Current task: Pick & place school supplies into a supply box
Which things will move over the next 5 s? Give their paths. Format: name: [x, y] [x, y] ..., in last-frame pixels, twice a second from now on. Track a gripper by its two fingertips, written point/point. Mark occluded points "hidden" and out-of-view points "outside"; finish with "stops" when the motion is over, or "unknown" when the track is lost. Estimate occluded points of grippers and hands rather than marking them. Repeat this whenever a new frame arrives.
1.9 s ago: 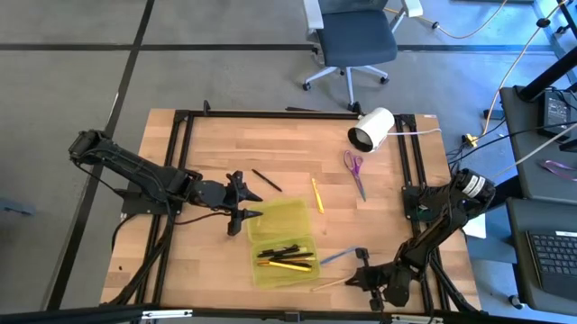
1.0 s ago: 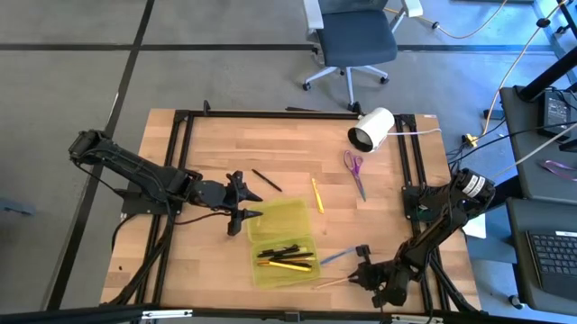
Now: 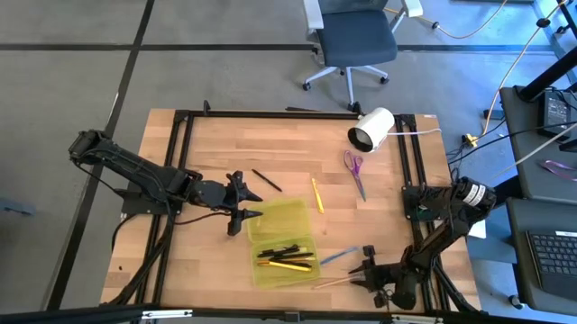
tan wooden pencil: [336, 283] [336, 283] [336, 283] [336, 280] [337, 279] [338, 284] [339, 286] [322, 270] [297, 251] [289, 251] [287, 254]
robot's right gripper: [350, 281]/[349, 273] [355, 280]/[353, 272] [353, 279]/[351, 270] [351, 273]/[351, 271] [350, 275]/[350, 274] [354, 284]/[353, 283] [352, 283]/[352, 281] [341, 270]/[340, 268] [312, 256]/[312, 254] [298, 256]/[298, 255] [300, 259]/[301, 256]

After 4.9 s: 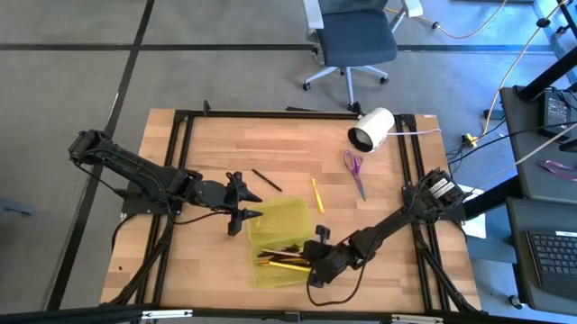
blue pen: hidden hidden [339, 255] [339, 255] [339, 256] [339, 257] hidden [322, 240] [316, 242] [305, 245] [294, 248]
robot's right gripper: [300, 256]/[300, 254] [302, 263]/[302, 259] [323, 257]/[322, 253] [338, 253]/[337, 241] [334, 268]/[329, 256] [330, 267]/[327, 258] [330, 262]/[329, 260] [334, 252]/[333, 250] [295, 245]/[294, 242] [278, 254]/[278, 251] [282, 251]/[282, 249]

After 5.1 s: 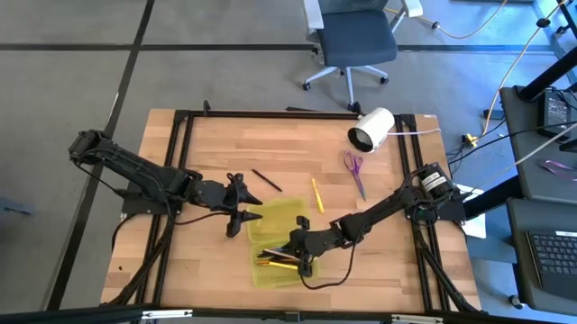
black pen: [267, 180] [267, 180] [267, 180] [267, 180] [267, 180] [267, 180] [267, 180] [268, 180] [270, 176] [281, 209] [290, 238]
robot's left gripper: [263, 205]/[263, 216] [263, 205]/[263, 216] [263, 202]/[264, 213] [265, 199]/[266, 210] [259, 174]/[261, 183] [263, 162]/[261, 172] [259, 170]/[257, 179] [258, 174]/[257, 178] [257, 177]/[257, 177] [268, 203]/[268, 203] [274, 244]/[274, 245]
robot's right gripper: [282, 251]/[282, 249] [284, 255]/[284, 251] [292, 256]/[291, 247] [331, 237]/[329, 229] [334, 201]/[335, 193] [332, 191]/[334, 184] [332, 186]/[335, 179] [333, 186]/[335, 180] [333, 190]/[335, 183] [335, 192]/[337, 186] [335, 198]/[336, 192]

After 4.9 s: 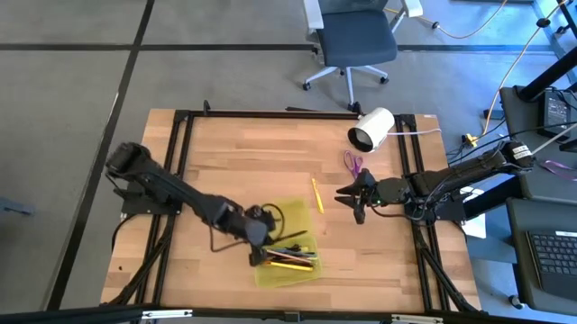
black pen: [289, 236] [294, 249] [296, 257] [295, 257] stops
robot's left gripper: [272, 240]/[272, 240] [273, 261]/[273, 261] [271, 263]/[272, 265] [269, 264]/[270, 268] [271, 260]/[271, 266] [274, 239]/[274, 249] [266, 222]/[267, 232] [261, 212]/[262, 221] stops
robot's right gripper: [335, 198]/[336, 191] [336, 201]/[337, 194] [336, 201]/[337, 194] [335, 203]/[338, 195] [333, 203]/[337, 193] [327, 199]/[329, 189] [315, 201]/[325, 191] [314, 206]/[324, 198] [314, 207]/[325, 199] [323, 208]/[331, 201] [325, 207]/[329, 204]

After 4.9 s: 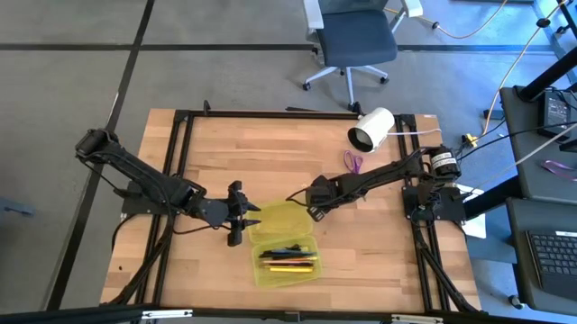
yellow pen: hidden hidden hidden [284, 227] [289, 259] [290, 266] [290, 267] [290, 275] stops
robot's left gripper: [261, 211]/[261, 221] [260, 212]/[260, 221] [255, 207]/[255, 216] [253, 203]/[252, 213] [253, 203]/[252, 213] [251, 214]/[249, 224] [251, 214]/[249, 224] [251, 214]/[249, 224] [251, 214]/[249, 224] [252, 210]/[250, 220] [253, 194]/[254, 204]
robot's right gripper: [325, 207]/[329, 204] [324, 207]/[326, 204] [327, 205]/[329, 202] [294, 227]/[295, 223] [301, 265]/[301, 260] [303, 270]/[304, 266] [304, 271]/[304, 266] [306, 268]/[307, 260] [333, 194]/[339, 188] [351, 170]/[367, 166] [342, 165]/[356, 163]

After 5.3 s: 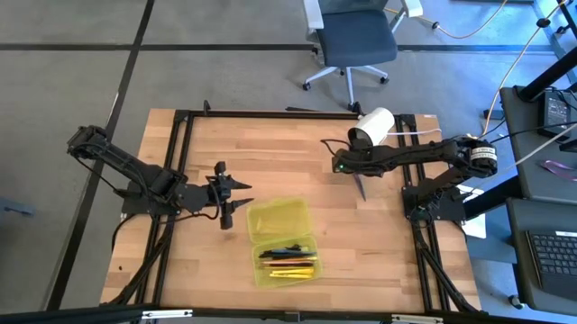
purple scissors: [355, 173] [355, 173] [354, 173] [351, 175] [345, 186] [328, 215] [312, 244] [298, 267] [295, 265] [292, 263] [290, 262]
robot's right gripper: [345, 161]/[357, 160] [349, 160]/[358, 159] [347, 164]/[357, 164] [348, 166]/[351, 165] [338, 168]/[341, 167] [305, 178]/[308, 175] [287, 233]/[287, 228] [285, 275]/[282, 270] [285, 278]/[282, 273] [279, 264]/[277, 260] [282, 267]/[279, 261]

